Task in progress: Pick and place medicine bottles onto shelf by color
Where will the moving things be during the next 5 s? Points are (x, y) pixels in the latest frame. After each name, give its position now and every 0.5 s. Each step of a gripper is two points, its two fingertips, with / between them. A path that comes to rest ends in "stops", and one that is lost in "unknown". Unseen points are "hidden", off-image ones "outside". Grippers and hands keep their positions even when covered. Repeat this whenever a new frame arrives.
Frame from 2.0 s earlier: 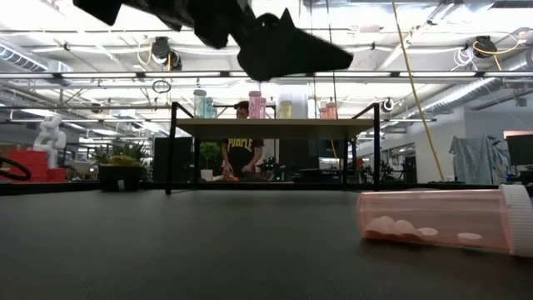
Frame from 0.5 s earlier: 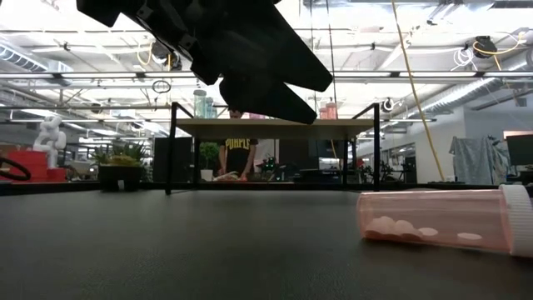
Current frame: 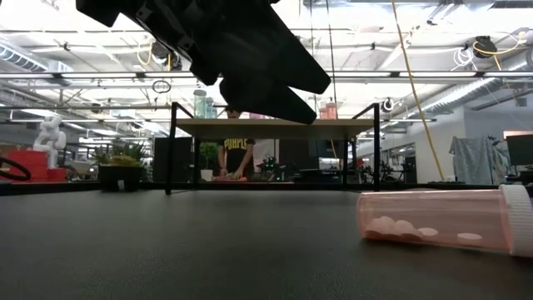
yellow pill bottle: hidden hidden hidden (339, 68) (296, 82) (291, 103) (287, 104) stops
left gripper: (326, 86)/(313, 119) (324, 85)/(311, 119) (293, 75)/(285, 108) (248, 21)/(236, 52) (242, 26)/(224, 53) (235, 42)/(215, 65) (233, 45)/(214, 68) (234, 44)/(213, 68) (233, 43)/(213, 67) (235, 28)/(217, 56) (276, 18)/(266, 56)
right gripper: outside outside outside (339, 53)/(336, 58) (297, 73)/(295, 77) (293, 95)/(291, 97) (290, 94)/(288, 97) (290, 98)/(289, 101) (296, 101)/(295, 105) (312, 81)/(310, 87) (366, 43)/(360, 55)

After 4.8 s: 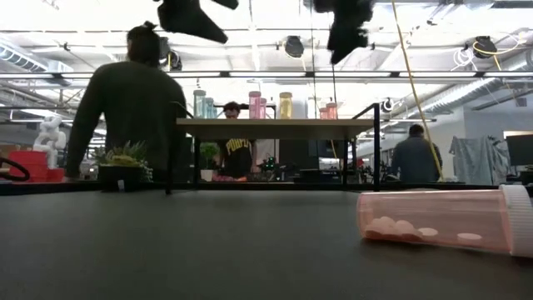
salmon-pink pill bottle with white cap: (448, 219) (448, 219) (448, 219) (450, 219) (466, 202) (493, 135) hidden hidden hidden hidden hidden
left gripper: (236, 6)/(225, 40) (337, 36)/(328, 79) (416, 88)/(408, 127) (408, 207)/(404, 199) (424, 217)/(417, 208) (462, 152)/(452, 151) outside outside outside outside outside
right gripper: (337, 52)/(333, 62) (409, 31)/(401, 43) (474, 16)/(463, 27) (502, 21)/(494, 27) (500, 18)/(491, 24) outside outside outside outside outside outside

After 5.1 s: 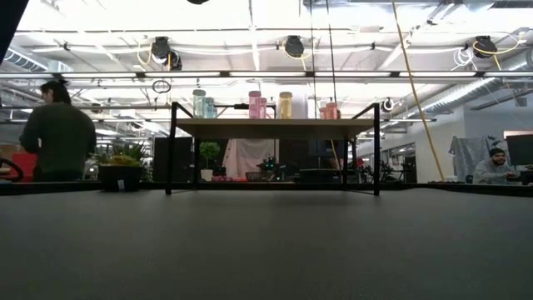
salmon-pink pill bottle with white cap: hidden hidden hidden hidden hidden hidden (331, 57) (331, 65) (335, 81) (338, 96) (338, 105)
left gripper: outside outside outside outside outside outside (257, 1)/(246, 7) (245, 9)/(236, 13) (229, 28)/(225, 30) (224, 34)/(223, 36) (225, 34)/(222, 37)
right gripper: outside outside outside outside outside outside (322, 40)/(328, 45) (321, 51)/(333, 54) (326, 69)/(340, 70) (329, 85)/(344, 86) (329, 94)/(344, 95)

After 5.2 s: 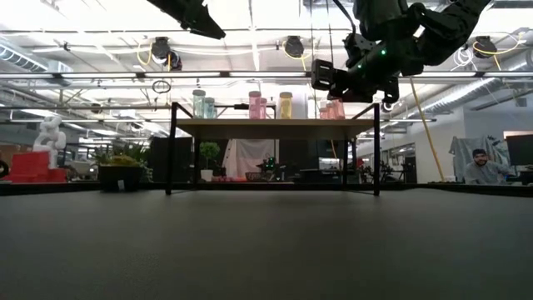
left gripper: (225, 34)/(222, 37) (225, 34)/(222, 37) (225, 34)/(222, 37) (225, 34)/(222, 37) (226, 32)/(223, 35) (217, 9)/(214, 12) (183, 7)/(182, 11) (151, 14)/(149, 18) (124, 26)/(122, 30) (115, 46)/(114, 50) (128, 54)/(127, 58)
right gripper: (329, 97)/(344, 97) (328, 97)/(344, 98) (328, 97)/(345, 98) (328, 92)/(346, 94) (330, 80)/(347, 83) (321, 20)/(327, 27) outside outside (411, 6)/(416, 9) (414, 5)/(418, 7) (429, 30)/(432, 33)

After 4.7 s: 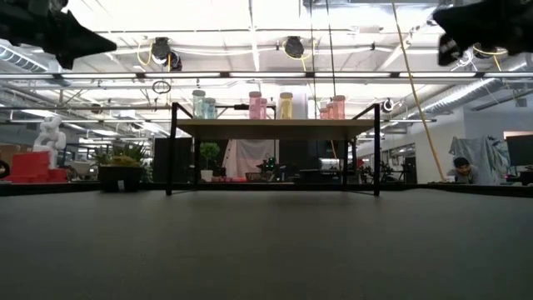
left gripper: (116, 44)/(115, 48) (137, 61)/(136, 65) (139, 80)/(138, 84) stops
right gripper: (433, 14)/(436, 17) (426, 41)/(429, 44) (441, 22)/(443, 25) (424, 42)/(426, 45) (417, 50)/(420, 53) stops

